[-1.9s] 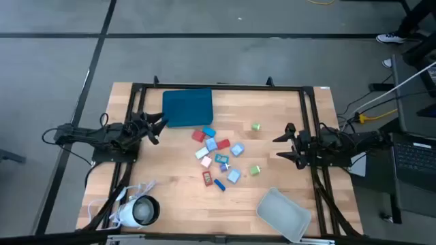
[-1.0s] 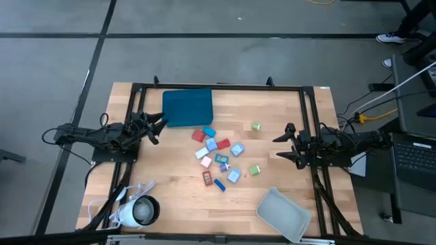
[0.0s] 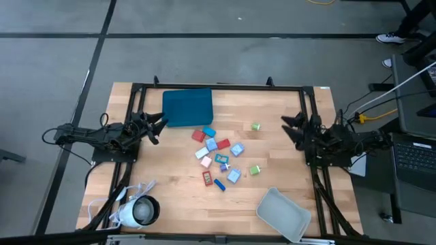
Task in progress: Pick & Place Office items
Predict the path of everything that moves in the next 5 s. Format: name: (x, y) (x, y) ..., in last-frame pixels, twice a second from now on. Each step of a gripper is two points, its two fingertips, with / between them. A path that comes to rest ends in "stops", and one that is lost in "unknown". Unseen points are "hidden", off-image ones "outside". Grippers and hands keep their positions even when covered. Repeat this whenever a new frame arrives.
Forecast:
robot's left gripper: (166, 113)/(169, 119) (166, 113)/(169, 119) (157, 104)/(159, 107) (151, 99)/(152, 99) (155, 101)/(155, 102) (166, 107)/(165, 111) (196, 118)/(199, 127) (202, 130)/(201, 139) (199, 130)/(198, 141) stops
robot's right gripper: (283, 123)/(283, 115) (286, 113)/(288, 108) (297, 106)/(294, 103) (298, 103)/(294, 103) (299, 103)/(295, 102) (317, 100)/(308, 95) (309, 78)/(311, 74) (307, 79)/(309, 73) (306, 84)/(306, 77) stops

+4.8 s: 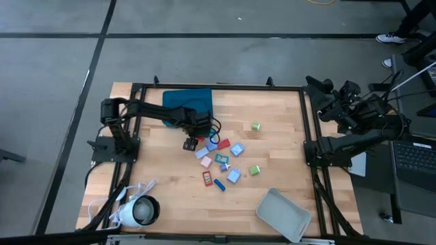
red rectangular eraser: (200, 137) (204, 138) (208, 139) hidden hidden (186, 110) hidden (186, 110) stops
robot's left gripper: (199, 132)/(197, 141) (201, 133)/(199, 141) (203, 142)/(202, 146) (213, 112)/(215, 116) (192, 99)/(193, 103) (190, 100)/(195, 108) (204, 126)/(212, 132) (202, 158)/(213, 162) (207, 160)/(217, 165) (203, 160)/(213, 165) (205, 164)/(214, 169)
robot's right gripper: (308, 85)/(306, 77) (308, 85)/(306, 77) (309, 85)/(307, 77) (309, 87)/(306, 78) (309, 88)/(306, 79) (309, 88)/(306, 79) (305, 91)/(303, 81) (304, 96)/(301, 85) (302, 99)/(297, 89) stops

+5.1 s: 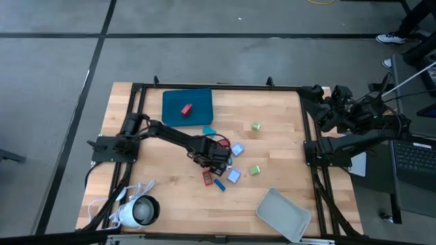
robot's left gripper: (206, 164)/(213, 169) (213, 163)/(220, 167) (196, 134)/(203, 137) (188, 100)/(195, 104) (194, 100)/(203, 106) (210, 124)/(211, 135) (214, 140)/(210, 151) (216, 147)/(210, 157) (216, 147)/(210, 157) (219, 144)/(213, 154) (221, 144)/(216, 154)

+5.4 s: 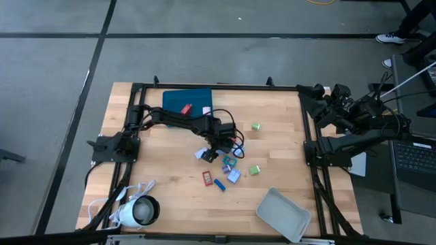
light blue box: (220, 148) (222, 148) (224, 148) (225, 148) (230, 144) (237, 124) (238, 87) (229, 52) (223, 37) (219, 42) (195, 84)
robot's left gripper: (223, 147)/(217, 156) (225, 144)/(219, 154) (224, 147)/(217, 156) (226, 146)/(221, 154) (224, 143)/(220, 150) (240, 123)/(239, 132) (237, 80)/(240, 88) (226, 50)/(230, 58) outside/(225, 5) (219, 41)/(226, 48) (194, 82)/(200, 86)

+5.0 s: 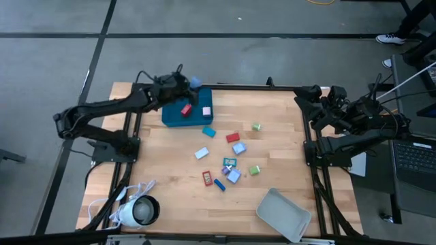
light blue box: (195, 84) (182, 94) (173, 103) (177, 107) (177, 107) hidden (177, 107) stops
robot's left gripper: (194, 82)/(200, 86) (176, 99)/(183, 102) (167, 103)/(174, 105) (168, 101)/(180, 105) (198, 112)/(203, 120) (216, 137)/(218, 148) (218, 151)/(226, 159) (223, 163)/(231, 171) (220, 164)/(228, 172) (221, 167)/(228, 175) (225, 167)/(228, 171)

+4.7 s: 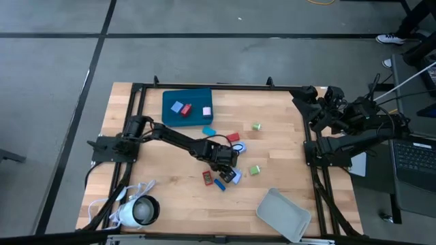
robot's left gripper: (222, 167)/(228, 173) (225, 170)/(228, 173) (230, 166)/(233, 170) (213, 122)/(217, 126) (206, 100)/(210, 102) (193, 105)/(197, 106) (205, 94)/(212, 96) (166, 42)/(168, 50) (139, 60)/(142, 68) (159, 66)/(163, 73) (160, 66)/(164, 74)
robot's right gripper: (293, 99)/(290, 90) (293, 99)/(290, 90) (293, 100)/(290, 90) (292, 100)/(290, 90) (292, 101)/(290, 91) (292, 101)/(289, 91) (298, 88)/(296, 81) (251, 96)/(259, 89) (252, 120)/(258, 111) (255, 128)/(259, 119) (255, 129)/(259, 120)

